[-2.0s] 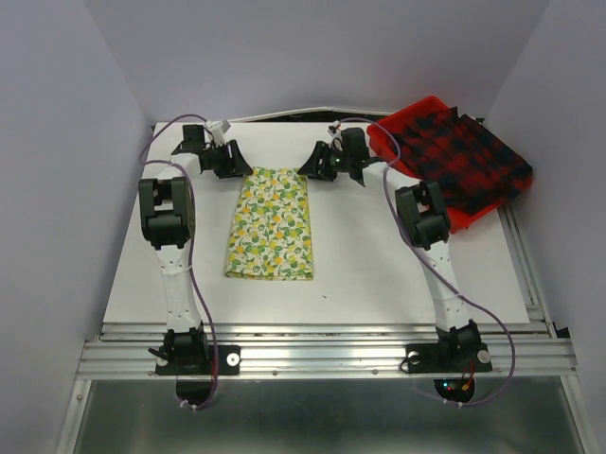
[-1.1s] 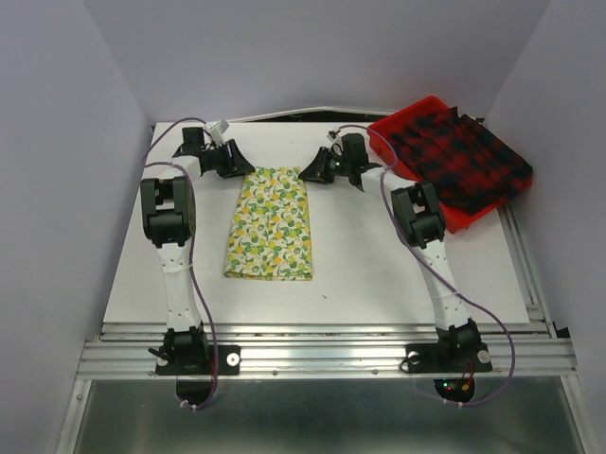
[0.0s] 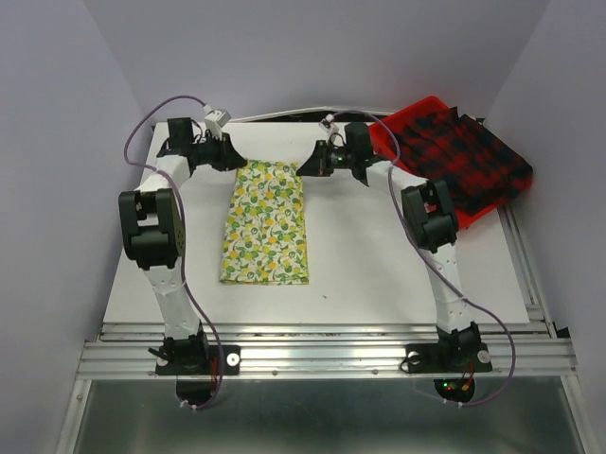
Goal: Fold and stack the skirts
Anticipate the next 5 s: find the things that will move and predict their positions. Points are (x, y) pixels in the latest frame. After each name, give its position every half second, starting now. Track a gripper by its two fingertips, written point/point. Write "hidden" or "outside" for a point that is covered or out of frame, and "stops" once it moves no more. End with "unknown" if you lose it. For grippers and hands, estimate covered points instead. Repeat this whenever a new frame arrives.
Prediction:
lemon-print skirt: (266, 226) (266, 252) (263, 254) (265, 239) (267, 255) (264, 260) (263, 260) stops
robot's left gripper: (245, 162)/(246, 162) (242, 188)/(243, 189) (237, 191)/(238, 193) (237, 177)/(238, 179) (235, 214)/(236, 216) (236, 262)/(235, 278) (224, 221)/(228, 247) (262, 244)/(266, 259) (267, 242)/(273, 259) (270, 253)/(270, 253) (267, 261)/(267, 261)
robot's right gripper: (298, 174)/(298, 174) (296, 199)/(296, 199) (295, 195)/(295, 194) (295, 180)/(295, 179) (304, 210)/(304, 210) (304, 256)/(302, 239) (297, 241)/(302, 232) (301, 259)/(306, 259) (297, 266)/(302, 268) stops

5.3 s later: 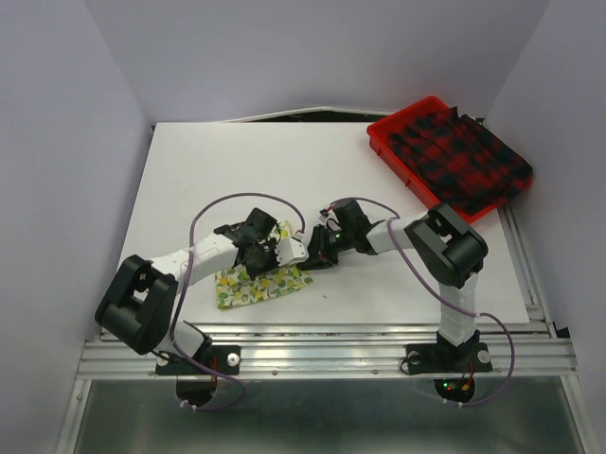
lemon-print skirt: (262, 266) (262, 265) (260, 268) (257, 272) (256, 271) (255, 272) (252, 273) (251, 271) (251, 271) (253, 268) (253, 266)
robot's left gripper: (266, 272)/(266, 273) (269, 268)/(270, 273) (269, 277)/(269, 277) (266, 287)/(266, 287) (268, 264)/(268, 264) (268, 264)/(268, 264) (266, 262)/(266, 262) (266, 261)/(266, 261) (266, 261)/(266, 261) (261, 258)/(261, 258) (257, 254)/(257, 254)
robot's right gripper: (298, 266)/(301, 268) (299, 265)/(302, 268) (299, 266)/(302, 267) (300, 266)/(302, 268) (302, 267)/(305, 269) (296, 276)/(300, 277) (290, 279)/(295, 280) (289, 279)/(293, 280) (287, 276)/(289, 277) (287, 271)/(287, 271) (291, 263)/(291, 263)

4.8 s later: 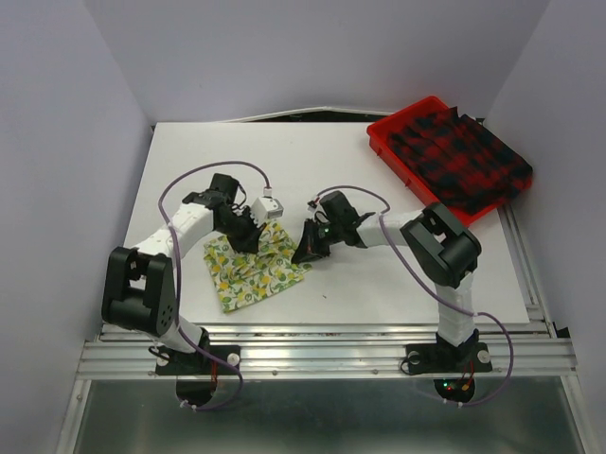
lemon-print skirt: (254, 264) (252, 269) (253, 268) (253, 268) (253, 268) (254, 268) (255, 268) (255, 268) (257, 262) (262, 244) (286, 246)
robot's left gripper: (258, 251)/(258, 251) (263, 262)/(263, 262) (267, 281)/(267, 281) (268, 284)/(268, 284) (268, 283)/(268, 283) (269, 283)/(269, 283) (251, 223)/(253, 227) (241, 248)/(241, 248) (218, 233)/(220, 235) (204, 248)/(205, 248) (250, 261)/(250, 262)
robot's right gripper: (291, 262)/(291, 262) (290, 263)/(290, 263) (291, 262)/(291, 262) (292, 253)/(294, 254) (288, 234)/(290, 236) (275, 260)/(278, 262) (278, 262)/(281, 263) (278, 261)/(281, 263) (277, 239)/(280, 239) (268, 209)/(278, 204) (332, 175)/(348, 175)

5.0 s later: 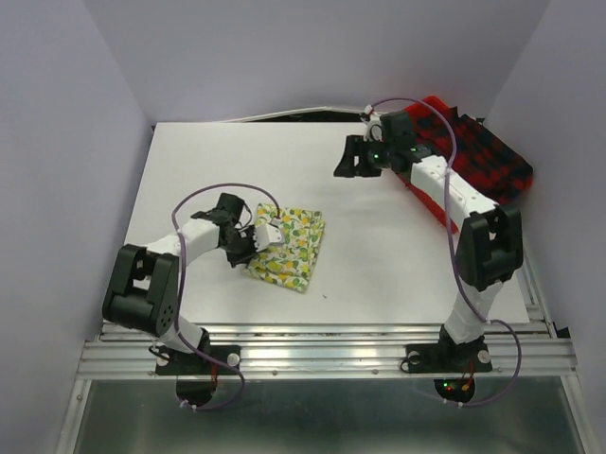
lemon-print skirt: (286, 246) (332, 236) (331, 237) (329, 237) (314, 223) (290, 213) (290, 213) (288, 212) (283, 203) (264, 193) (249, 187)
robot's left gripper: (250, 261)/(250, 262) (326, 258)/(328, 267) (277, 195)/(300, 210) (265, 199)/(290, 211) (260, 206)/(279, 212) (231, 225)/(251, 223) (240, 215)/(255, 210) (246, 220)/(254, 216) (248, 209)/(248, 209) (227, 191)/(227, 191) (189, 176)/(214, 168)
robot's right gripper: (332, 175)/(348, 175) (373, 177)/(392, 181) (371, 237)/(390, 256) (353, 238)/(368, 257) (352, 223)/(352, 223) (326, 213)/(326, 213) (325, 212)/(325, 212) (324, 211)/(324, 211) (313, 196)/(327, 204) (328, 183)/(347, 194) (331, 186)/(351, 196)

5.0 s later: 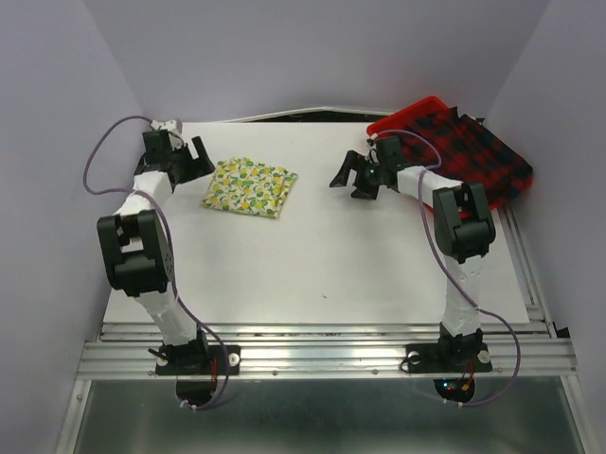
lemon-print skirt: (249, 187) (249, 187) (249, 184) (245, 173) (232, 157) (228, 149) stops
red and black plaid skirt: (460, 160) (460, 160) (460, 160) (460, 160) (460, 160) (460, 160) (460, 160) (460, 160) (459, 162) (452, 158) (418, 127)
robot's left gripper: (189, 175)/(214, 168) (225, 202)/(255, 205) (242, 232)/(270, 232) (249, 197)/(276, 192) (221, 186)/(247, 182) (218, 174)/(243, 171) (192, 113)/(227, 117) (220, 158)/(249, 167) (226, 164)/(254, 173) (220, 164)/(249, 171) (207, 140)/(237, 147)
robot's right gripper: (331, 186)/(351, 196) (339, 190)/(362, 199) (347, 191)/(369, 202) (356, 188)/(378, 199) (357, 189)/(379, 201) (357, 190)/(379, 200) (387, 152)/(417, 148) (459, 147)/(491, 137) (440, 184)/(463, 172) (453, 148)/(453, 148) (466, 35)/(467, 35)

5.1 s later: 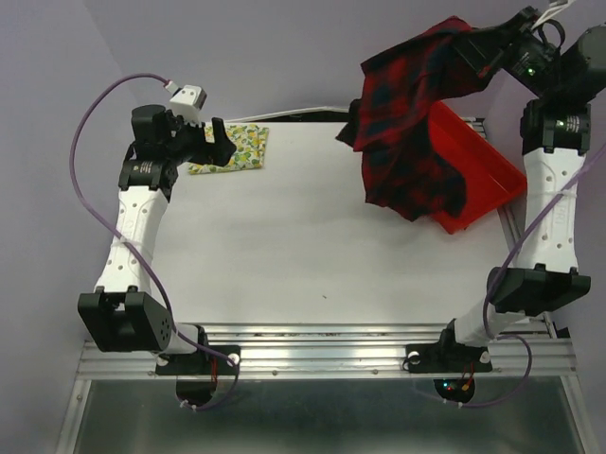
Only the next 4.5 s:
red and black plaid skirt: (412, 121) (310, 205) (282, 266) (281, 258) (280, 259) (277, 258) (288, 245) (290, 256) (288, 266) (286, 260)
robot's left gripper: (206, 140)/(235, 146) (208, 142)/(236, 154) (179, 174)/(204, 178) (246, 166)/(260, 194) (272, 181)/(285, 206) (259, 193)/(272, 225) (258, 156)/(275, 194) (294, 188)/(295, 226) (301, 214)/(300, 223) (282, 210)/(284, 216)
robot's right gripper: (451, 31)/(451, 31) (319, 135)/(319, 135) (248, 257)/(256, 230) (346, 199)/(366, 190) (339, 240)/(350, 244) (318, 221)/(318, 221) (304, 189)/(304, 188) (302, 212)/(302, 212) (293, 220)/(293, 220) (340, 166)/(355, 150)

